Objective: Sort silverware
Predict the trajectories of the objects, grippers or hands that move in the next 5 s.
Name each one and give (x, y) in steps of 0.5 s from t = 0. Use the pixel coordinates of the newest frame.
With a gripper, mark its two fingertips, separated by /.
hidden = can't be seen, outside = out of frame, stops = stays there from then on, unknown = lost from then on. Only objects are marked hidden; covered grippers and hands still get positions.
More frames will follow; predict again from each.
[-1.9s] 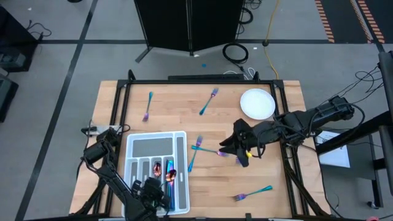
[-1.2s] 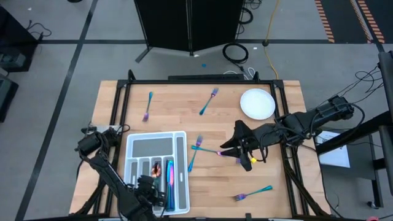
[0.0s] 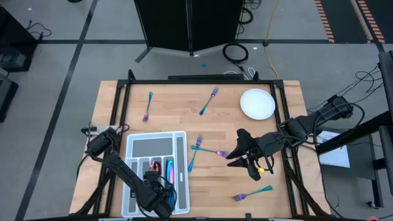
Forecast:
iridescent fork: (210, 150) (210, 150) (210, 150) (210, 150) (210, 150) (210, 150) (210, 150) (210, 150) (214, 150) (219, 147) (209, 138)
robot's left gripper: (153, 188)/(154, 188) (153, 186)/(154, 186) (153, 188)/(158, 188) (160, 163)/(165, 165) (202, 135)/(202, 141) (217, 144)/(215, 149) (216, 148)/(215, 153) (213, 148)/(212, 152) (214, 151)/(214, 151) (225, 149)/(225, 149) (217, 134)/(217, 134)
robot's right gripper: (227, 165)/(226, 160) (227, 165)/(226, 160) (227, 165)/(226, 160) (229, 161)/(227, 155) (228, 133)/(229, 128) (243, 139)/(246, 136) (245, 144)/(248, 140) (246, 143)/(248, 140) (246, 144)/(248, 140) (246, 145)/(249, 142) (249, 143)/(251, 139)

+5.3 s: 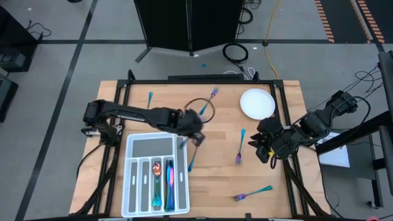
iridescent fork: (192, 134) (161, 151) (147, 165) (144, 176) (144, 182) (145, 185) stops
robot's left gripper: (196, 130)/(196, 130) (165, 144)/(165, 144) (149, 163)/(149, 163) (149, 174)/(149, 174) (146, 179)/(146, 179) (147, 184)/(147, 184) (141, 182)/(142, 182) (157, 165)/(159, 167) (173, 117)/(175, 118) (178, 100)/(180, 101) (174, 104)/(177, 104)
robot's right gripper: (249, 143)/(250, 139) (248, 143)/(249, 138) (237, 147)/(238, 142) (227, 154)/(229, 150) (225, 159)/(226, 155) (226, 161)/(226, 156) (227, 163)/(227, 158) (225, 160)/(226, 156) (223, 153)/(223, 148) (219, 144)/(220, 139) (216, 135)/(218, 130)

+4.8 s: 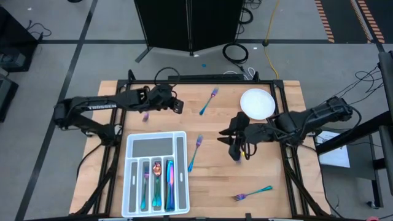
iridescent fork: (148, 107) (148, 107) (148, 107) (148, 107) (147, 107) (147, 107) (148, 106) (155, 110) (153, 132) (148, 158) (146, 173)
robot's left gripper: (178, 99)/(180, 100) (157, 100)/(160, 101) (149, 104)/(151, 105) (147, 104)/(149, 105) (145, 110)/(147, 111) (147, 112)/(148, 112) (149, 109)/(149, 109) (156, 111)/(156, 111) (157, 134)/(157, 134) (147, 160)/(147, 160) (141, 168)/(141, 168)

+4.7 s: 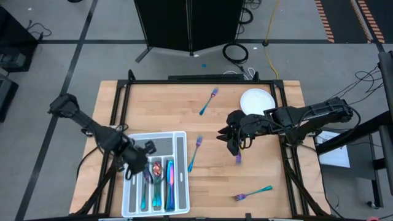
iridescent fork: (146, 169) (145, 176) (144, 183) (144, 185) stops
robot's left gripper: (145, 161)/(145, 161) (141, 173)/(141, 173) (142, 183)/(142, 183) (142, 183)/(142, 183) (144, 181)/(144, 181) (147, 182)/(146, 182) (144, 179)/(141, 179) (154, 174)/(151, 175) (181, 141)/(180, 144) (196, 121)/(197, 125) (198, 119)/(199, 122)
robot's right gripper: (217, 137)/(218, 133) (216, 137)/(218, 133) (216, 137)/(218, 133) (217, 137)/(218, 133) (217, 137)/(218, 133) (217, 137)/(218, 134) (217, 138)/(218, 134) (217, 138)/(219, 134) (224, 148)/(225, 145) (251, 186)/(251, 181) (254, 202)/(252, 197)

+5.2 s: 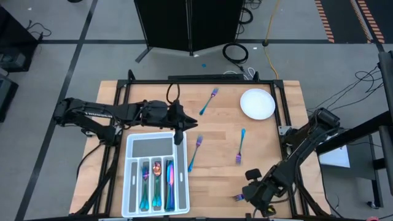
iridescent fork: (252, 193) (252, 193) (252, 193) (253, 194) (252, 193) (248, 188) (233, 169) (219, 139) (213, 121) (213, 118) (216, 115)
robot's left gripper: (198, 121)/(198, 124) (198, 121)/(198, 124) (197, 120)/(198, 123) (195, 121)/(196, 124) (196, 120)/(197, 123) (193, 111)/(194, 114) (175, 100)/(175, 103) (187, 119)/(187, 121) (198, 121)/(199, 123) (200, 125)/(201, 127) (207, 123)/(209, 124)
robot's right gripper: (254, 202)/(252, 197) (251, 195)/(249, 190) (250, 196)/(248, 191) (250, 198)/(249, 193) (249, 195)/(249, 195) (242, 187)/(242, 187) (227, 168)/(227, 168) (213, 134)/(213, 134) (212, 116)/(212, 116) (212, 115)/(212, 115) (216, 109)/(216, 109)

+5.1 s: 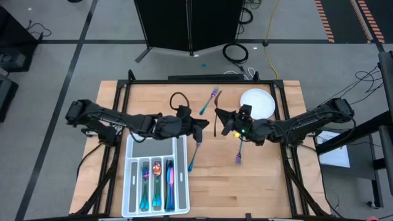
iridescent fork: (217, 114) (217, 114) (217, 113) (217, 111) (217, 111) (211, 107) (185, 129) (158, 156) (147, 177) (146, 181) (145, 185)
robot's left gripper: (208, 120)/(210, 121) (214, 119)/(215, 121) (215, 118)/(217, 119) (216, 115)/(218, 116) (217, 114)/(218, 115) (215, 111)/(215, 111) (181, 129)/(181, 129) (160, 162)/(160, 162) (149, 186)/(149, 186) (146, 187)/(146, 187) (142, 187)/(142, 187)
robot's right gripper: (216, 109)/(216, 109) (216, 109)/(216, 109) (217, 108)/(217, 108) (217, 107)/(217, 107) (217, 107)/(217, 107) (218, 109)/(220, 107) (226, 126)/(228, 122) (218, 141)/(221, 136) (213, 148)/(214, 144) (212, 152)/(213, 149) (212, 153)/(213, 149)

